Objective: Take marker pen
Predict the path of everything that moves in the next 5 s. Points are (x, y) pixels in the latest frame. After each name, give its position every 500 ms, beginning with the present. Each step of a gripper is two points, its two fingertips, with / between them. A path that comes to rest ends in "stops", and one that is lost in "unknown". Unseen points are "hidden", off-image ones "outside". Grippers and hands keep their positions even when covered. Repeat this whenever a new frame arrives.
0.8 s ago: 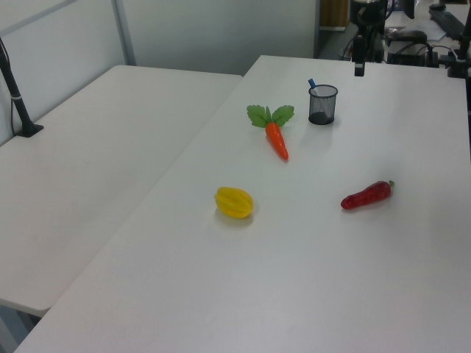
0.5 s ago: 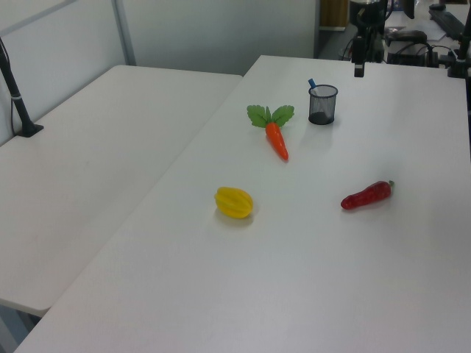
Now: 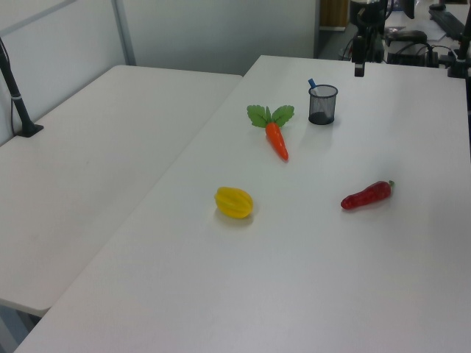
blue-capped white marker pen: (320, 100) (320, 100) (320, 100) (320, 100) (320, 100) (320, 100) (321, 100) (320, 93) (319, 72) (322, 59) (332, 81)
gripper: (368, 60)/(360, 76) (376, 48)/(368, 62) (365, 42)/(354, 55) (342, 52)/(325, 64) (325, 67)/(311, 77) (318, 77)/(308, 84) (315, 80)/(309, 85) (312, 78)/(309, 81) (311, 55)/(308, 57) (315, 29)/(312, 31) (319, 63)/(316, 65)

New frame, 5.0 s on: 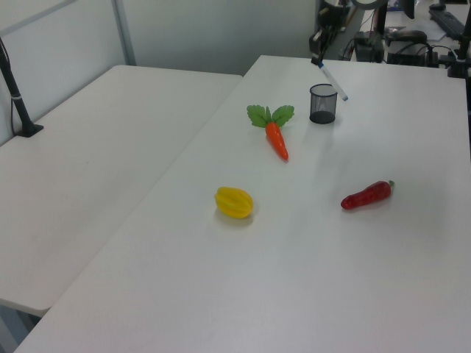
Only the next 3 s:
blue-capped white marker pen: (332, 80) (344, 111) (344, 137) (334, 160) (329, 170) stops
gripper: (319, 62)/(316, 64) (326, 98)/(324, 101) (324, 127)/(323, 130) (320, 135)/(318, 139) (322, 124)/(313, 138) (334, 91)/(324, 107) (355, 65)/(347, 81)

